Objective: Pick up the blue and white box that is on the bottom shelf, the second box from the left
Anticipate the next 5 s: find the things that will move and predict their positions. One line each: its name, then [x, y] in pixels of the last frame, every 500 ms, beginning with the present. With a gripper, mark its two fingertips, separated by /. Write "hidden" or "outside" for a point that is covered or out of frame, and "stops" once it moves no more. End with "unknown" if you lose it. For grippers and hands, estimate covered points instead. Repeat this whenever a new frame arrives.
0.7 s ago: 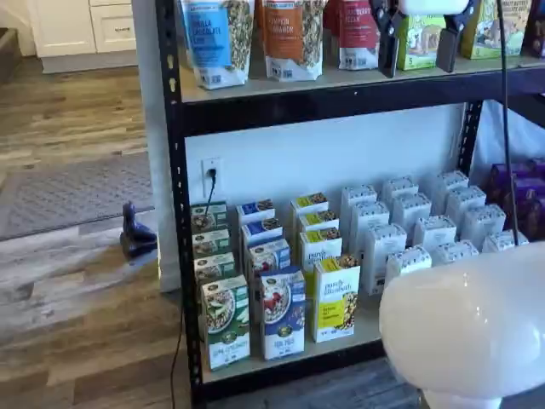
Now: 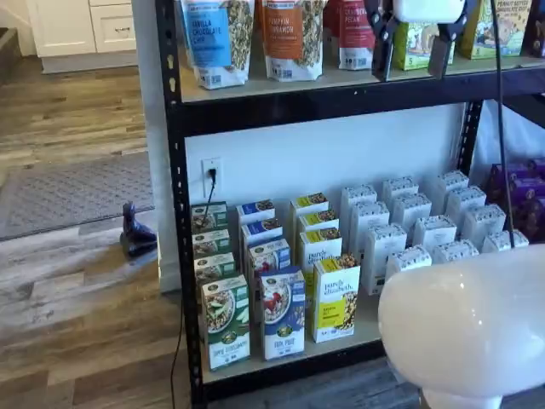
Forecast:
robot gripper: [383, 81]/[440, 78] [369, 118]/[424, 113] [355, 155]/[407, 149] [342, 190]/[392, 183] [331, 218]/[379, 210] [320, 246]/[366, 237] [314, 265]/[358, 257] [308, 281]/[351, 273] [302, 295]/[344, 286] [295, 309]/[336, 300] [288, 314]/[328, 304]

